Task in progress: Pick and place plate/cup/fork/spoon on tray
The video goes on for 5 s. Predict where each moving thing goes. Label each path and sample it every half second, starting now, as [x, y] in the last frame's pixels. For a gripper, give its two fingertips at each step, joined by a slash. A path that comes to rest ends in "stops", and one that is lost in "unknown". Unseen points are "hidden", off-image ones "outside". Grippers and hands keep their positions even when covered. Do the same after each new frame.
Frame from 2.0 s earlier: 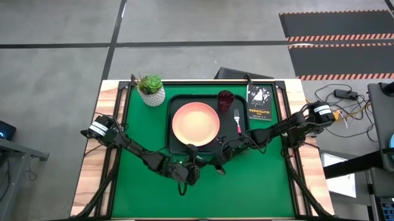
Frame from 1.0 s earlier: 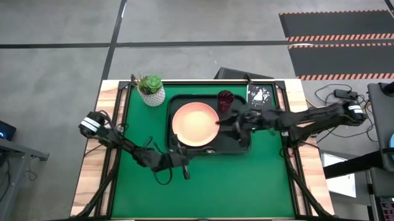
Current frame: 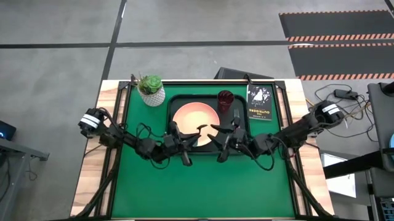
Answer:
spoon with blue handle: [199, 131] [199, 132] [196, 130] [195, 129] [195, 128] [194, 127] [191, 129] [189, 131] [189, 133] [191, 132] [208, 122]
robot's left gripper: [199, 134]/[199, 134] [201, 132]/[201, 132] [197, 126]/[197, 126] [197, 126]/[197, 126] [197, 126]/[197, 126] [195, 125]/[195, 125] [195, 127]/[195, 127] [196, 127]/[196, 127] [196, 128]/[196, 128] [196, 128]/[196, 128] [192, 125]/[196, 130]
robot's right gripper: [211, 132]/[214, 124] [203, 128]/[207, 121] [202, 126]/[207, 120] [199, 128]/[205, 121] [194, 129]/[200, 122] [195, 125]/[199, 121] [195, 122]/[195, 122] [193, 125]/[196, 121] [192, 124]/[196, 120] [194, 122]/[194, 122] [206, 115]/[206, 115]

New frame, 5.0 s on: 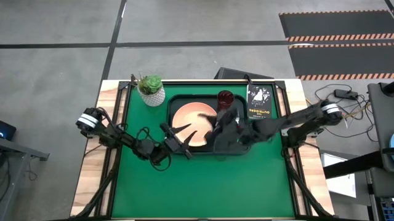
spoon with blue handle: [208, 122] [222, 130] [228, 131] [230, 131] [229, 131] [229, 132] [227, 134] [222, 140] [216, 146] [210, 158] [203, 170]
robot's left gripper: [192, 125]/[196, 130] [171, 120]/[175, 126] [156, 114]/[161, 121] [157, 115]/[161, 121] [157, 115]/[161, 121] [157, 115]/[161, 121] [157, 115]/[161, 121] [157, 115]/[161, 121] [159, 117]/[163, 123] [174, 146]/[174, 154] [182, 153]/[180, 162]
robot's right gripper: [206, 115]/[206, 115] [219, 121]/[219, 121] [223, 123]/[223, 123] [225, 123]/[226, 123] [224, 122]/[226, 122] [223, 134]/[227, 133] [223, 133]/[227, 131] [225, 133]/[226, 132] [226, 134]/[226, 134] [215, 159]/[215, 159] [205, 174]/[205, 174]

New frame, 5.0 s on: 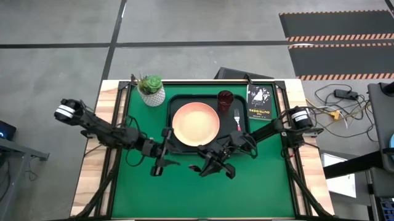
spoon with blue handle: [203, 170] [197, 168] [193, 165] [191, 150] [188, 138] [183, 130] [185, 130] [186, 128] [187, 128] [190, 127] [207, 126]
robot's left gripper: [182, 153]/[180, 162] [192, 157]/[190, 165] [194, 164]/[194, 165] [197, 150]/[197, 150] [184, 128]/[184, 128] [179, 120]/[179, 120] [180, 118]/[180, 118] [181, 116]/[181, 116] [182, 117]/[182, 117] [181, 116]/[182, 118] [177, 114]/[180, 119]
robot's right gripper: [205, 174]/[205, 174] [201, 173]/[200, 173] [199, 169]/[199, 169] [198, 157]/[193, 154] [198, 136]/[193, 132] [189, 126]/[190, 119] [186, 125]/[188, 119] [183, 120]/[186, 115] [184, 120]/[184, 119] [184, 120]/[184, 119] [194, 114]/[194, 114]

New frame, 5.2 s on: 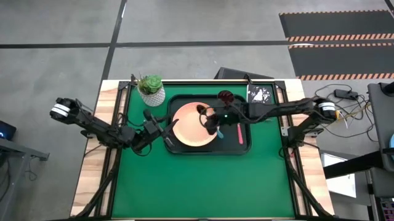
spoon with blue handle: [214, 125] [228, 132] stops
robot's left gripper: [175, 114]/[178, 118] [173, 114]/[177, 119] [171, 112]/[175, 117] [170, 111]/[173, 116] [168, 125]/[170, 131] [151, 145]/[150, 151] [150, 140]/[150, 142] [153, 143]/[153, 143] [155, 144]/[155, 144] stops
robot's right gripper: [204, 118]/[204, 118] [224, 130]/[224, 130] [224, 128]/[225, 128] [224, 128]/[226, 129] [223, 130]/[225, 127] [236, 129]/[236, 128] [247, 127]/[247, 126] [252, 127]/[252, 127] [250, 132]/[250, 132] stops

